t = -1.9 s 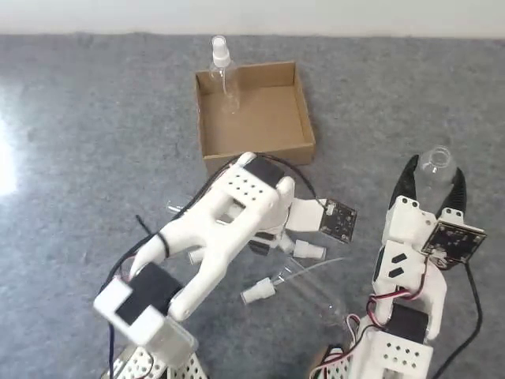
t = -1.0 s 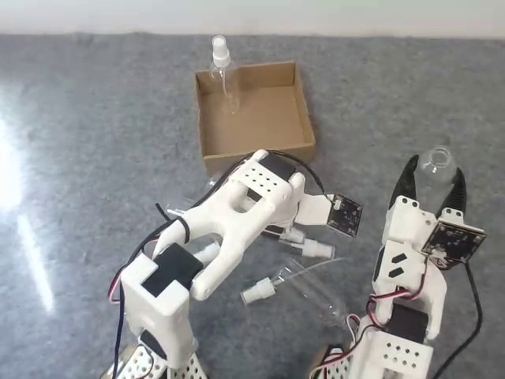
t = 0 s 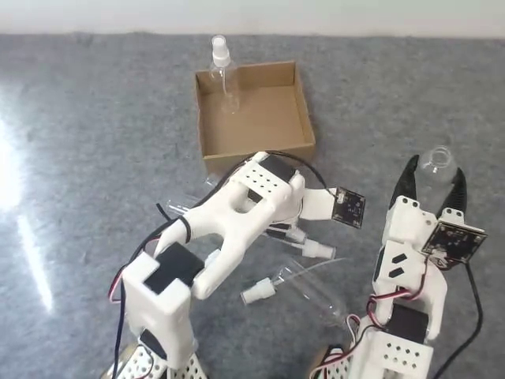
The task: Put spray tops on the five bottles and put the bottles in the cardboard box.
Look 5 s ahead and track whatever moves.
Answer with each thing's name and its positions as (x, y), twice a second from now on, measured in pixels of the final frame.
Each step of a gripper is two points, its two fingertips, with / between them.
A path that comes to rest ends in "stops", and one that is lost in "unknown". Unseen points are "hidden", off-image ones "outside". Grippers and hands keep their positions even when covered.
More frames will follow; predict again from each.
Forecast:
clear plastic bottle: (433, 178) (433, 178) (438, 180) (446, 183) (445, 183) (439, 181) (421, 179) (388, 179) (352, 182) (308, 198) (273, 215)
white spray top: (289, 232) (292, 237) (300, 225) (308, 203) (312, 188) hidden hidden hidden (238, 133) (199, 139) (170, 133)
white spray top: (309, 248) (309, 253) (309, 250) (309, 249) (309, 249) (308, 240) (306, 228) (307, 229) (307, 231) hidden hidden
clear plastic bottle: (241, 207) (242, 209) (238, 208) (233, 210) hidden hidden (260, 226) stops
left gripper: (284, 224)/(281, 238) (290, 228)/(287, 242) (295, 218)/(294, 234) (299, 196)/(301, 215) (302, 172)/(311, 189) (303, 144)/(320, 160) (288, 127)/(312, 141) (258, 121)/(287, 133) (226, 119)/(259, 127) (184, 127)/(224, 129) (155, 127)/(193, 120)
right gripper: (417, 155)/(458, 167) (417, 155)/(458, 167) (423, 156)/(463, 170) (432, 157)/(472, 175) (431, 156)/(470, 174) (424, 155)/(464, 172) (404, 156)/(445, 168) (368, 160)/(409, 165) (330, 168)/(370, 165) (283, 188)/(321, 175) (247, 211)/(281, 189)

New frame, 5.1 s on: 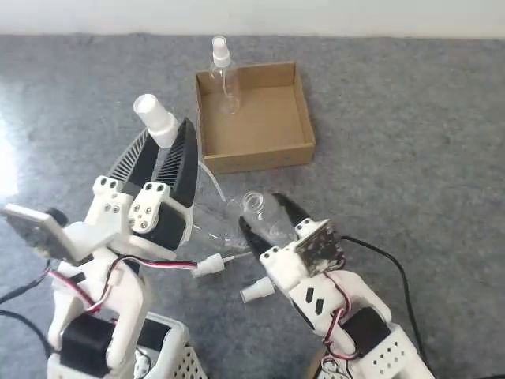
clear plastic bottle: (266, 219) (260, 220) (260, 219) (257, 221) (257, 222) (259, 221) (264, 218) (270, 215) (279, 209) (287, 206) (294, 203)
white spray top: (164, 132) (166, 134) (187, 137) (173, 148) (187, 158) (219, 165) (223, 166) (235, 171) (251, 178) (267, 179) (273, 182)
left gripper: (150, 126)/(187, 118) (152, 130)/(188, 119) (174, 132)/(208, 126) (157, 145)/(195, 136) (170, 153)/(208, 146) (202, 156)/(240, 157) (207, 156)/(245, 159) (220, 160)/(255, 165) (238, 164)/(270, 173) (256, 165)/(285, 175) (259, 168)/(293, 178)
right gripper: (241, 216)/(274, 193) (233, 219)/(264, 193) (233, 217)/(264, 190) (229, 221)/(259, 193) (229, 222)/(258, 194) (231, 223)/(259, 194) (236, 219)/(266, 189) (241, 214)/(271, 186) (250, 207)/(280, 181) (259, 201)/(290, 177) (265, 195)/(300, 174)

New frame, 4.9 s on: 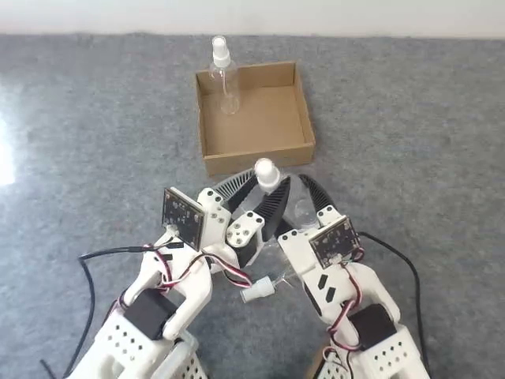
clear plastic bottle: (294, 204) (295, 202) (294, 203) (292, 204) (290, 205) (289, 207) (289, 210) (298, 206) (312, 197) (324, 183) (311, 148)
white spray top: (271, 181) (277, 183) (276, 184) (274, 186) (272, 187) (269, 189) (266, 191) (277, 185) (297, 173) (309, 158) (306, 107)
left gripper: (256, 168)/(290, 176) (263, 168)/(302, 186) (259, 164)/(301, 185) (251, 156)/(287, 171) (243, 148)/(274, 157) (237, 143)/(266, 150) (233, 141)/(263, 148) (224, 148)/(258, 157) (213, 162)/(252, 173) (204, 159)/(241, 167) (204, 159)/(246, 168)
right gripper: (265, 196)/(299, 174) (266, 193)/(301, 173) (265, 195)/(300, 173) (262, 197)/(297, 175) (260, 200)/(294, 176) (259, 202)/(293, 179) (260, 204)/(294, 183) (270, 198)/(306, 181) (286, 187)/(324, 175) (293, 166)/(335, 152) (283, 124)/(328, 119)

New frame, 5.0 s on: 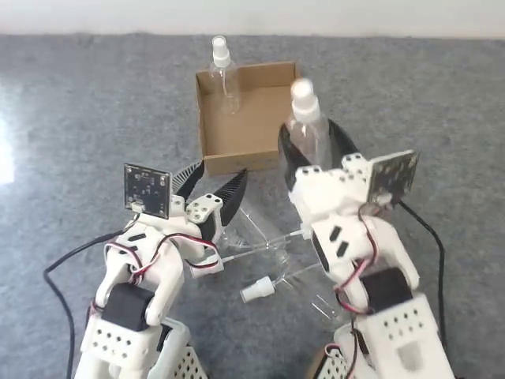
clear plastic bottle: (311, 148) (290, 128) (252, 151) (248, 144) (256, 143) (264, 132) (254, 116) (242, 102) (233, 103) (228, 110) (224, 114)
white spray top: (306, 107) (305, 83) (264, 103) (284, 141) (291, 143) (291, 128) (267, 103) (246, 81) (235, 78) (228, 84) (222, 88)
left gripper: (204, 159)/(246, 168) (209, 163)/(253, 171) (221, 163)/(257, 180) (211, 156)/(249, 171) (191, 154)/(232, 164) (140, 162)/(183, 157) (102, 178)/(142, 164) (93, 180)/(132, 163) (95, 179)/(135, 163) stops
right gripper: (283, 124)/(328, 119) (272, 101)/(316, 103) (233, 125)/(276, 122) (239, 133)/(276, 139) (248, 133)/(285, 138) (253, 121)/(291, 124) (236, 105)/(275, 103) (221, 91)/(259, 88) (216, 96)/(250, 91) (213, 102)/(246, 97) (209, 107)/(242, 102)

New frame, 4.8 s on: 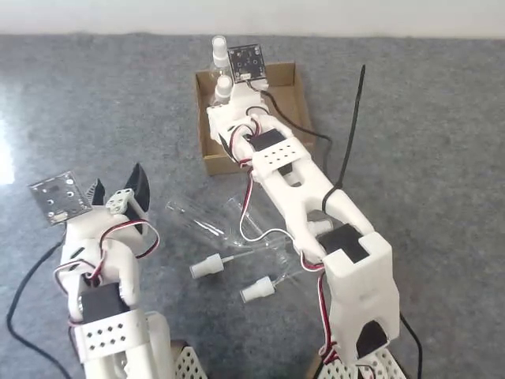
right gripper: (210, 107)/(242, 102) (209, 106)/(241, 101) (208, 106)/(241, 101) (208, 107)/(241, 102) (207, 109)/(244, 103) (206, 114)/(250, 106) (209, 120)/(253, 113) (212, 124)/(255, 117) (218, 127)/(261, 119) (231, 146)/(271, 131) (233, 175)/(268, 153)

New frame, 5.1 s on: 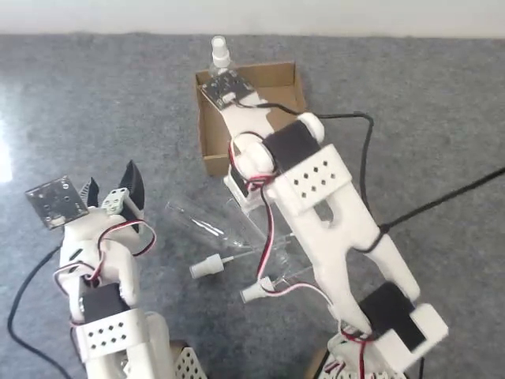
clear plastic bottle: (312, 295) (312, 295) (312, 295) hidden hidden hidden hidden hidden (382, 229) (388, 236) (393, 244)
right gripper: (233, 182)/(267, 158) (264, 241)/(297, 218) (283, 280)/(314, 257) (291, 292)/(317, 271) (312, 279)/(337, 262) (346, 252)/(376, 241) (366, 229)/(396, 232) (374, 214)/(398, 233) (382, 207)/(401, 237) (388, 213)/(408, 245) (393, 218)/(415, 253)

